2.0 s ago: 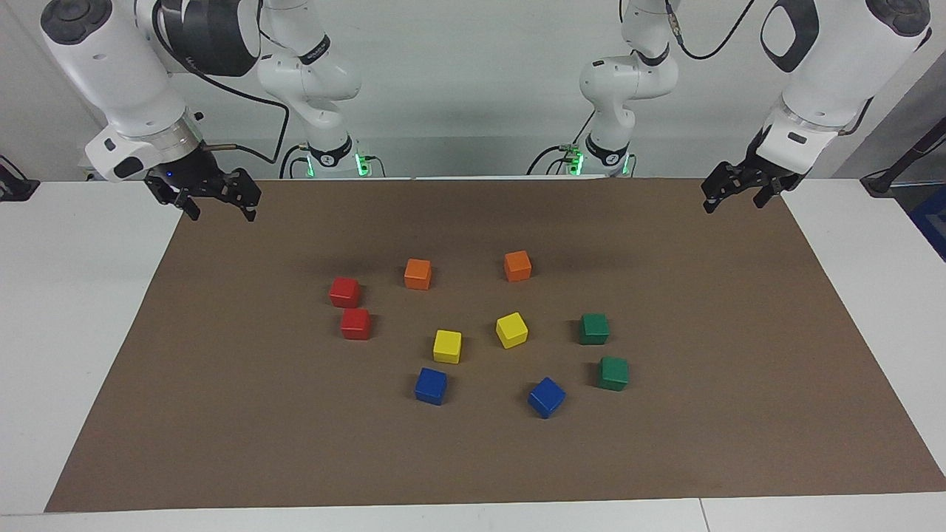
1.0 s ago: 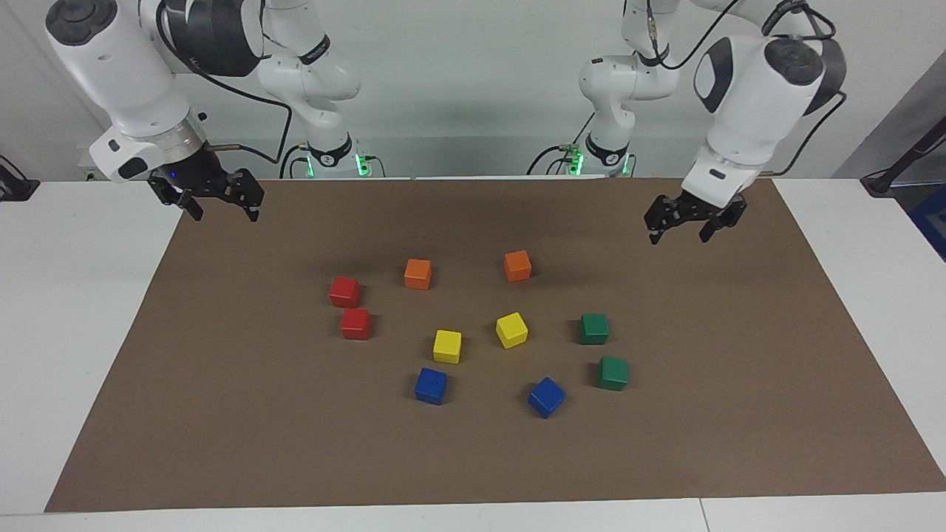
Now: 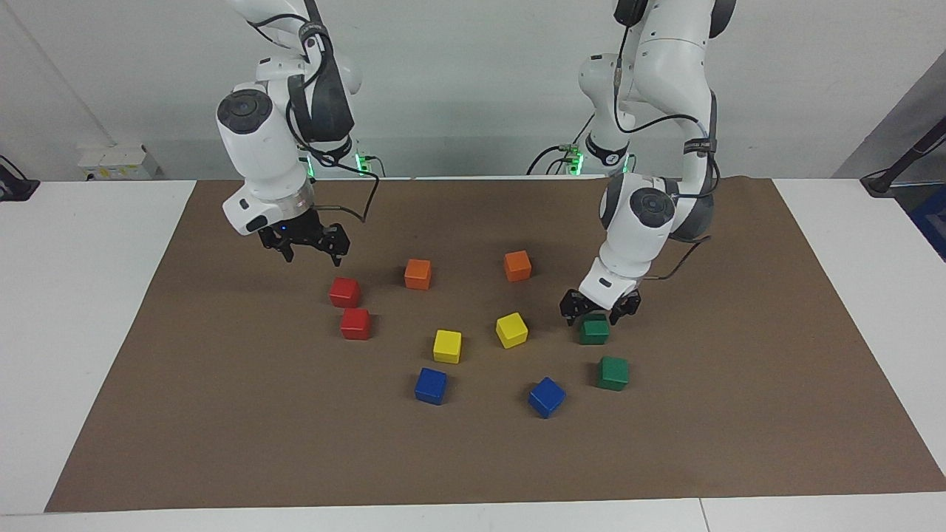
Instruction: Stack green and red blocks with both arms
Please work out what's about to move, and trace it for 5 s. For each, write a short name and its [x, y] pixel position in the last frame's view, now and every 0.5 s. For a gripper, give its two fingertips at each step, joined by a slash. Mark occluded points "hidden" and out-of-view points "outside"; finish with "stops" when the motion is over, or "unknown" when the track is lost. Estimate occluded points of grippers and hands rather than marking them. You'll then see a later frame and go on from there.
red block: [344, 293] [344, 293] [344, 293] [344, 293] [344, 293] [344, 294] [274, 297] [247, 304] [252, 315] stops
green block: [594, 328] [595, 330] [595, 333] [656, 325] [755, 308] [757, 321] [752, 324] stops
robot's left gripper: [571, 325]/[610, 324] [569, 332]/[605, 330] [577, 335]/[599, 334] [637, 330]/[659, 325] [740, 310]/[761, 306] [743, 323]/[764, 320] [739, 325]/[762, 325] [744, 320]/[785, 321] [652, 339]/[694, 336] [601, 366]/[643, 364] [594, 380]/[636, 380]
robot's right gripper: [292, 260]/[336, 264] [311, 269]/[351, 277] [317, 278]/[355, 285] [320, 284]/[356, 291] [325, 290]/[362, 298] [335, 295]/[356, 299] [263, 298]/[286, 299] [239, 310]/[262, 311] [241, 321]/[265, 320] [241, 322]/[265, 320] [232, 321]/[273, 317]

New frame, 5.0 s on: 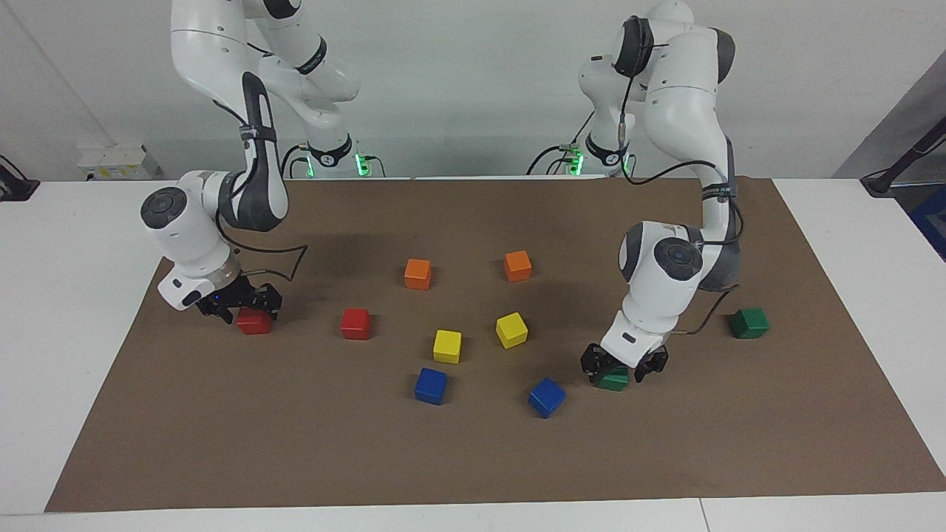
red block: [355, 324] [355, 324] [355, 324] [355, 324] [355, 324] [355, 324] [355, 324] [346, 323] [274, 307] [238, 306] [241, 310]
green block: [613, 374] [614, 374] [625, 372] [721, 338] [777, 318] [783, 318] [773, 318] [770, 315] stops
robot's left gripper: [594, 380]/[637, 380] [599, 385]/[631, 385] [607, 385]/[632, 384] [706, 347]/[733, 345] [768, 322]/[794, 325] [764, 325]/[791, 330] [755, 326]/[781, 330] [752, 324]/[777, 327] [744, 319]/[785, 324] [755, 311]/[800, 317] [779, 270]/[826, 272]
robot's right gripper: [232, 321]/[273, 317] [250, 303]/[293, 303] [307, 300]/[348, 305] [321, 314]/[361, 320] [330, 317]/[369, 324] [334, 322]/[369, 329] [340, 320]/[374, 326] [340, 319]/[362, 322] [268, 304]/[293, 304] [229, 303]/[255, 301] [234, 309]/[259, 307]

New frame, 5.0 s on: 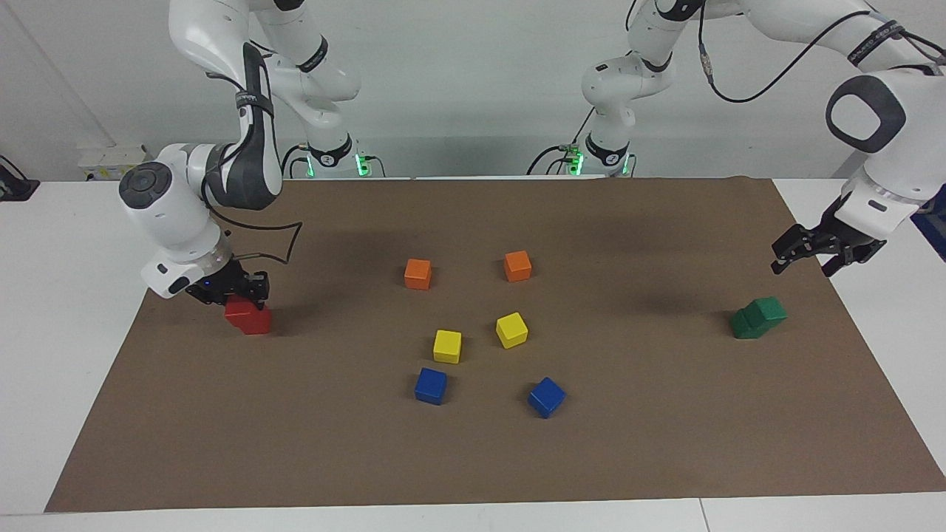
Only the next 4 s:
robot's left gripper: [779, 269]/[826, 271] [755, 227]/[797, 220] [737, 220]/[781, 214] [732, 216]/[777, 209] [729, 211]/[775, 205] stops
robot's right gripper: [234, 309]/[259, 307] [237, 309]/[261, 307] [238, 305]/[263, 304] [237, 304]/[261, 303] [236, 303]/[260, 302] [236, 304]/[260, 303] [233, 305]/[261, 304] [222, 303]/[265, 301] [203, 283]/[250, 281]

